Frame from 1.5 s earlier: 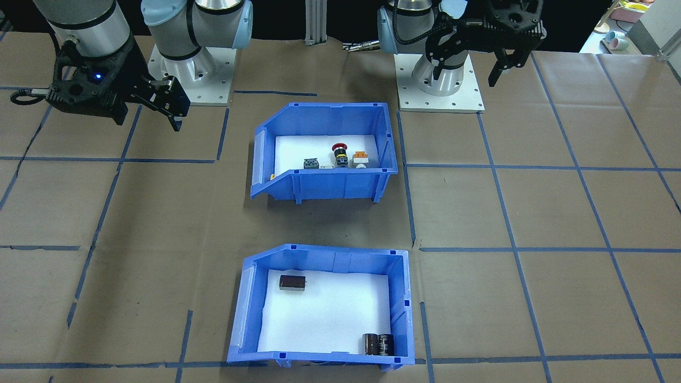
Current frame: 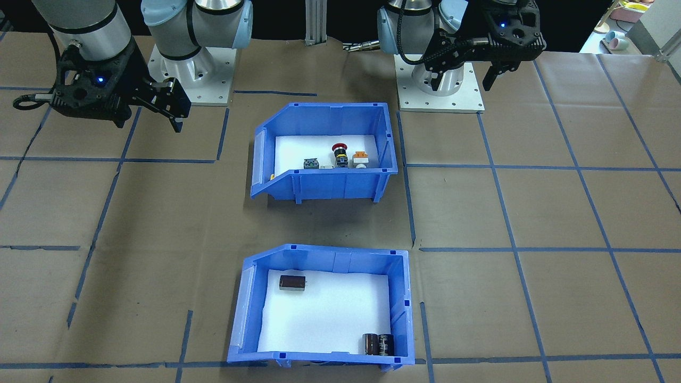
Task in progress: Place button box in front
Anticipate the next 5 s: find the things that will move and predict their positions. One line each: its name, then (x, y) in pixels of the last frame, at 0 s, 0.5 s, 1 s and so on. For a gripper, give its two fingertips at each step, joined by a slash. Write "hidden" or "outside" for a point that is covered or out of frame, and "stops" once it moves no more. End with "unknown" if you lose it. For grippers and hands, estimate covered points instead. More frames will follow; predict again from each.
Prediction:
left gripper: (120, 127)/(178, 132) (115, 156)/(176, 155) (110, 186)/(173, 177) (137, 216)/(192, 203) (195, 248)/(230, 231) (253, 279)/(269, 259) (298, 291)/(302, 270) (328, 282)/(329, 263) (359, 272)/(356, 256) (356, 272)/(355, 259) (354, 272)/(353, 263)
right gripper: (434, 88)/(486, 90) (420, 86)/(464, 82) (407, 83)/(441, 74) (390, 88)/(416, 76) (371, 101)/(388, 87) (352, 114)/(361, 98) (343, 120)/(347, 104) (344, 119)/(347, 104) (345, 118)/(347, 105) (344, 113)/(346, 103) (343, 108)/(345, 100)

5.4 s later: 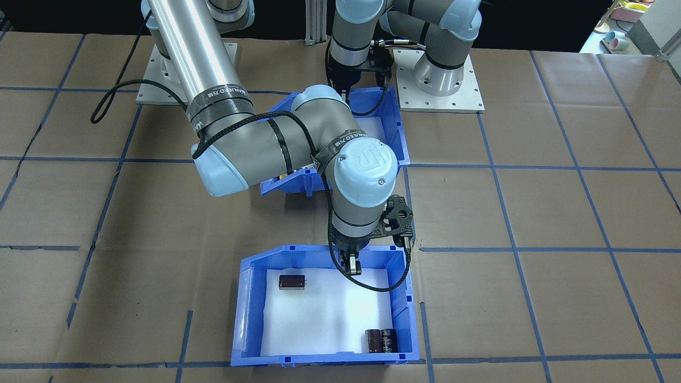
blue bin with push buttons: (335, 141) (342, 136) (360, 152) (350, 199) (335, 242) (325, 270) (318, 286) stops
blue bin with dark capacitors: (326, 305) (263, 329) (139, 352) (79, 328) (57, 293) (60, 261) (67, 238) (79, 223) (106, 207) (147, 188) (187, 170)
left gripper: (352, 272)/(352, 265) (279, 299)/(280, 292) (129, 325)/(133, 317) (46, 295)/(51, 288) (12, 256)/(17, 250) (18, 224)/(23, 218) (29, 200)/(34, 195) (44, 185)/(49, 179) (81, 167)/(85, 162) (136, 148)/(139, 142) (191, 128)/(193, 123)
right gripper: (343, 104)/(344, 98) (342, 105)/(343, 99) (362, 119)/(363, 113) (361, 164)/(362, 157) (352, 207)/(353, 200) (342, 238)/(343, 231) (336, 256)/(337, 248) (335, 261)/(337, 252) (349, 237)/(361, 230) (375, 190)/(405, 188) (400, 143)/(449, 147)

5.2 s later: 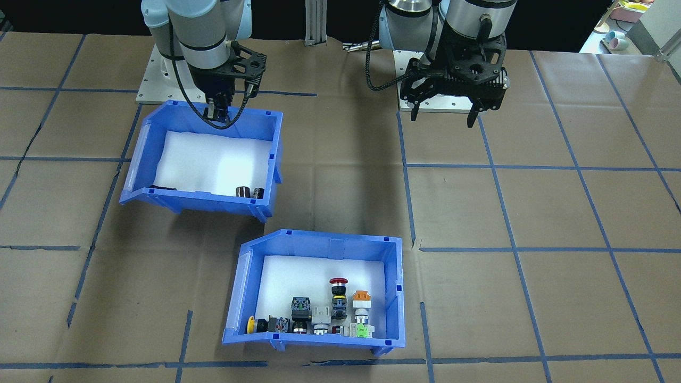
blue bin with dark capacitors: (206, 161) (244, 163) (280, 165) stops
left gripper: (217, 119)/(219, 114) (259, 124)/(261, 118) (298, 129)/(299, 122) (296, 130)/(298, 119) (294, 131)/(297, 116) (263, 136)/(277, 115) (216, 143)/(246, 118) (180, 145)/(222, 130) (144, 147)/(197, 141) (126, 146)/(185, 147) (128, 144)/(186, 145)

